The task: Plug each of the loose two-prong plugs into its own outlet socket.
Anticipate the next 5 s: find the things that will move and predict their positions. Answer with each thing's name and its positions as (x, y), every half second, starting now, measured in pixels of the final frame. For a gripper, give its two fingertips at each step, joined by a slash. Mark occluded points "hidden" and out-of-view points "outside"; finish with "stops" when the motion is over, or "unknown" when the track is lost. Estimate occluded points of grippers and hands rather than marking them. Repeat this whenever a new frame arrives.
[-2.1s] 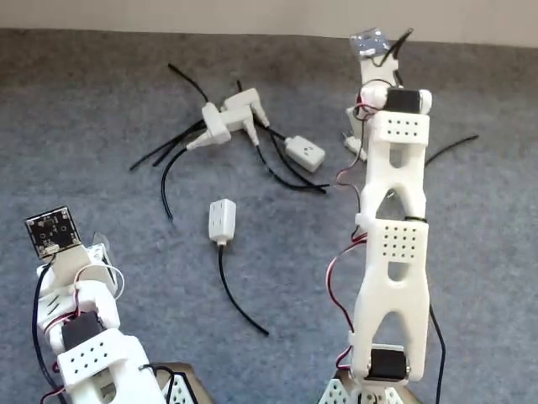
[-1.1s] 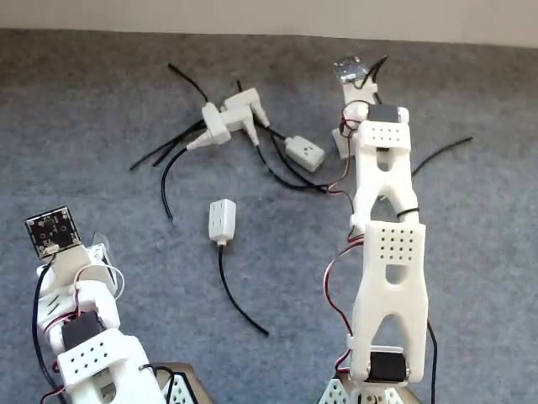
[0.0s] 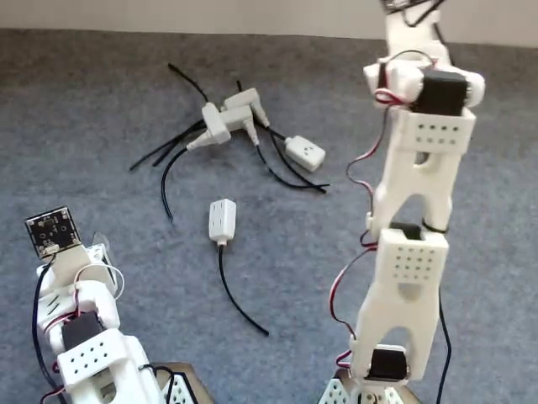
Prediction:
right gripper: (397, 95)/(411, 91) (413, 133)/(428, 129) (379, 249)/(394, 243) (376, 295)/(391, 289) (379, 313)/(394, 305) (377, 314)/(392, 305) (377, 312)/(392, 303) (379, 316)/(394, 306) (380, 309)/(395, 301) (375, 306)/(389, 298) (366, 308)/(381, 300)

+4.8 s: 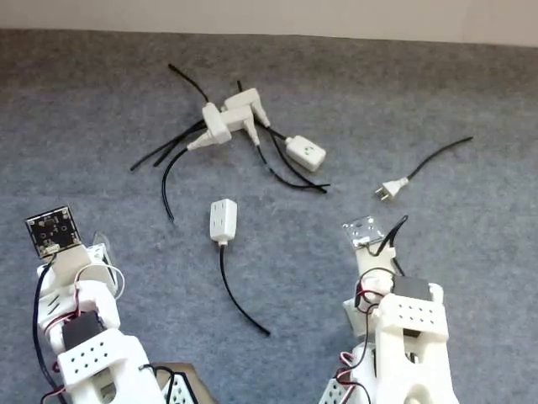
right gripper: (366, 309)/(380, 301) (365, 302)/(379, 294) (362, 290)/(377, 282) (372, 276)/(386, 269) (401, 269)/(416, 265) (431, 263)/(446, 260) (428, 262)/(443, 259) (424, 261)/(439, 259) (408, 262)/(423, 260) (383, 267)/(398, 263) (378, 269)/(393, 263)

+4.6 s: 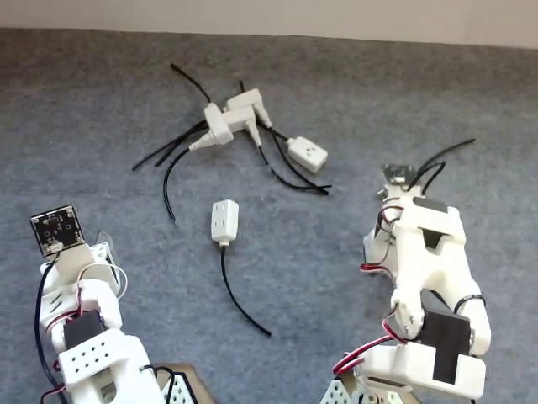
white two-prong plug with black cord: hidden hidden (391, 278) (389, 272) (401, 268) (412, 265) (393, 268) (374, 271) (382, 264) (391, 256) (387, 254)
right gripper: (377, 268)/(393, 263) (378, 269)/(393, 263) (379, 270)/(394, 262) (377, 263)/(392, 255) (389, 259)/(405, 253) (402, 257)/(418, 252) (381, 258)/(396, 251) (361, 261)/(376, 252) (369, 253)/(384, 245) (377, 245)/(392, 237) (373, 243)/(388, 235)

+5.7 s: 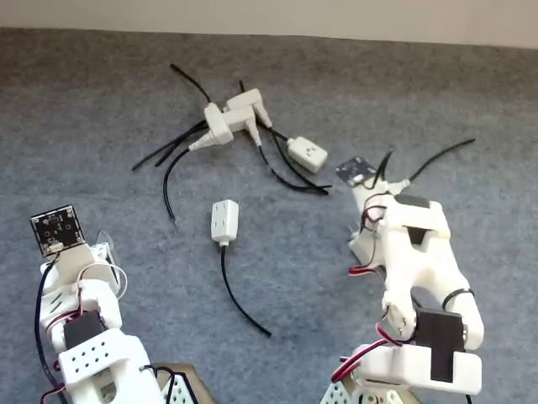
white two-prong plug with black cord: (372, 255) hidden hidden hidden hidden hidden hidden (377, 226) (397, 231) (410, 235) hidden
left gripper: (81, 240)/(102, 231) (81, 240)/(102, 231) (81, 240)/(102, 231) (81, 240)/(102, 231) (81, 240)/(102, 231) (81, 240)/(102, 231) (81, 240)/(102, 231) (81, 240)/(102, 231) (85, 238)/(106, 230) (89, 236)/(111, 228) (90, 235)/(113, 227)
right gripper: (356, 247)/(370, 237) (333, 253)/(347, 244) (301, 252)/(315, 242) (298, 259)/(313, 250) (295, 274)/(309, 264) (307, 262)/(322, 252) (319, 250)/(335, 240) (348, 227)/(365, 219) (388, 217)/(410, 212) (426, 227)/(450, 224) (400, 232)/(425, 221)

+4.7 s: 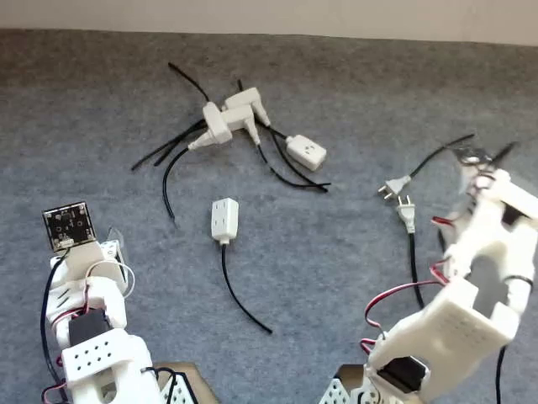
white two-prong plug with black cord: (410, 235) hidden hidden hidden hidden hidden hidden (283, 242) (282, 244) (289, 243) hidden
white two-prong plug with black cord: (414, 173) (414, 173) (406, 170) (398, 174) stops
right gripper: (440, 232)/(464, 231) (373, 231)/(399, 215) (344, 231)/(368, 213) (310, 242)/(333, 222) (314, 242)/(335, 222) (294, 244)/(313, 225) (266, 241)/(283, 225) (263, 240)/(277, 225) (264, 239)/(278, 226) (311, 236)/(326, 224) (361, 211)/(376, 199)

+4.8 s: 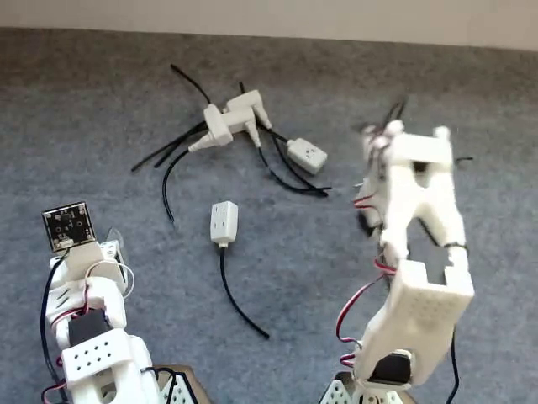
left gripper: (90, 235)/(113, 227) (101, 232)/(127, 227) (161, 193)/(197, 193) (275, 190)/(307, 209) (283, 217)/(312, 249) (289, 205)/(315, 233) (272, 203)/(304, 219) (226, 211)/(260, 222) (180, 219)/(216, 225) (189, 199)/(226, 202) (197, 210)/(234, 213)
right gripper: (369, 233)/(384, 221) (349, 178)/(363, 167) (335, 210)/(348, 198) (327, 263)/(340, 250) (300, 283)/(313, 270) (328, 268)/(341, 255) (338, 264)/(351, 251) (336, 236)/(349, 223) (335, 208)/(348, 196) stops

